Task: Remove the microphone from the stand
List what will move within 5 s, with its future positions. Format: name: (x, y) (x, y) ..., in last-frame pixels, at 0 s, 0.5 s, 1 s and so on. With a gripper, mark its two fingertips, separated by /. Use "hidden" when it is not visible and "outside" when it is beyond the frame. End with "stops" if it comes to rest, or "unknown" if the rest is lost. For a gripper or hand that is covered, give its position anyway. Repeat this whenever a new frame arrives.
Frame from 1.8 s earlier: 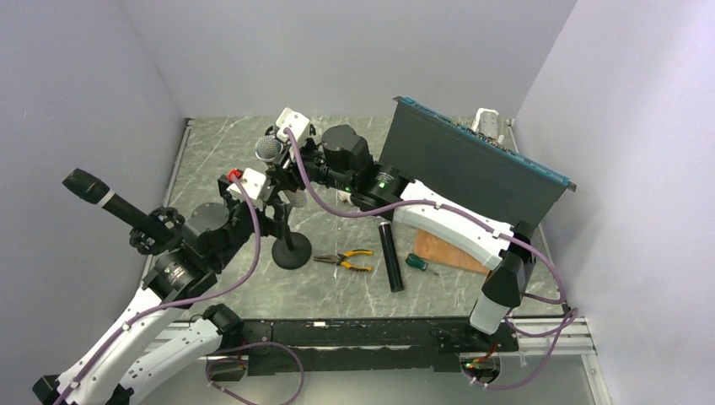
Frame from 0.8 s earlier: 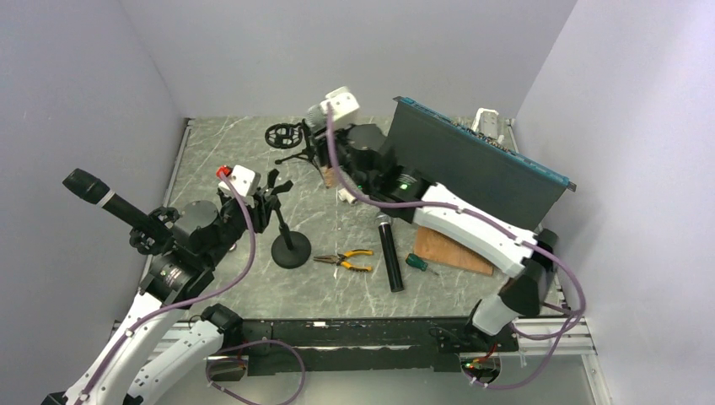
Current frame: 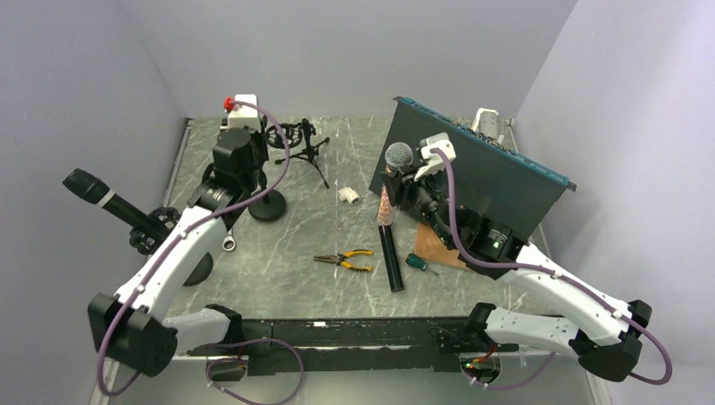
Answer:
glittery microphone with silver head: (391, 183) (387, 189) (384, 195) (380, 198) (380, 199) (376, 202) (363, 204) (346, 205) (343, 214) stops
robot's left gripper: (243, 133)/(257, 132) (242, 123)/(254, 122) (242, 140)/(254, 136) (248, 146)/(259, 143) (249, 148)/(260, 144) (252, 155)/(263, 152) (245, 167)/(274, 160) (241, 181)/(274, 182) (166, 203)/(206, 208) (97, 234)/(144, 219) (101, 230)/(151, 206)
robot's right gripper: (384, 171)/(398, 166) (385, 178)/(399, 172) (378, 183)/(391, 177) (371, 187)/(384, 180) (370, 187)/(383, 180) (369, 190)/(382, 184) (355, 199)/(367, 194) (321, 186)/(331, 177) (324, 211)/(329, 200) (324, 215)/(328, 204) (321, 221)/(328, 201)

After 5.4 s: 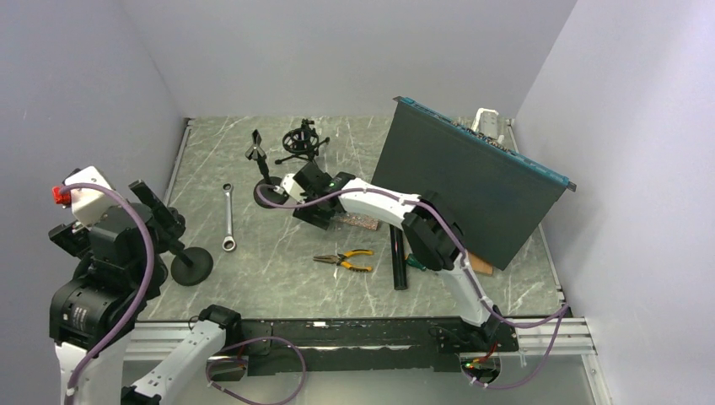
black microphone with white band: (123, 209) (123, 209) (123, 209) hidden hidden (209, 161) (245, 194) (272, 242) (291, 261) stops
robot's left gripper: (99, 231)/(146, 203) (99, 231)/(138, 198) (98, 220)/(132, 188) (110, 207)/(125, 192) (68, 186)/(82, 171) (149, 132)/(165, 127) (258, 193)/(270, 192) (272, 238)/(284, 237) (291, 252)/(302, 251) (290, 251)/(310, 250) (284, 227)/(311, 226)
robot's right gripper: (322, 222)/(331, 200) (314, 207)/(329, 181) (325, 212)/(343, 183) (334, 208)/(354, 177) (337, 206)/(357, 175) (344, 208)/(366, 176) (358, 212)/(380, 181) (359, 218)/(381, 188) (360, 223)/(382, 194) stops

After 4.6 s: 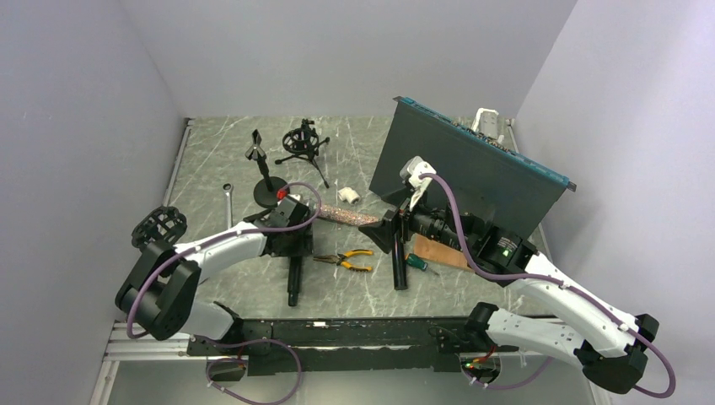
robot's left gripper: (288, 252)/(310, 251) (278, 208)/(306, 206) (200, 191)/(240, 187) (141, 222)/(189, 209) (128, 213)/(171, 190) (130, 202)/(161, 172) (138, 211)/(152, 194) (137, 216)/(148, 201) (140, 228)/(157, 207) (121, 213)/(145, 183) (137, 223)/(155, 199)
robot's right gripper: (360, 225)/(381, 197) (360, 227)/(382, 199) (359, 228)/(381, 200) (353, 235)/(371, 205) (352, 237)/(369, 206) (343, 232)/(360, 202) (327, 230)/(346, 207) (323, 230)/(343, 209) (320, 230)/(340, 210) (315, 233)/(334, 213) (312, 236)/(331, 215)

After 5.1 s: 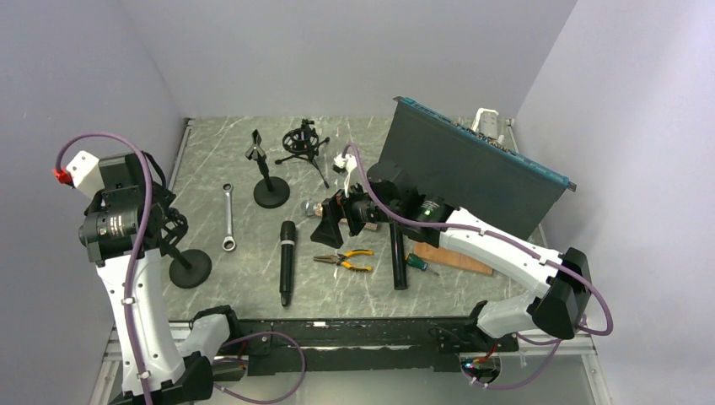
round-base stand with shock mount: (174, 247) (173, 250) (171, 250) (172, 249) (172, 249) (174, 249) (177, 250) (177, 251) (181, 257) (177, 266) (171, 271)
robot's left gripper: (138, 222)/(155, 199) (142, 233)/(161, 210) (111, 227)/(137, 188) (111, 247)/(126, 211) (128, 254)/(140, 219) (141, 254)/(146, 225) (148, 252)/(151, 235) (145, 253)/(147, 238) (149, 262)/(151, 248) (150, 274)/(152, 261) (132, 209)/(150, 180)

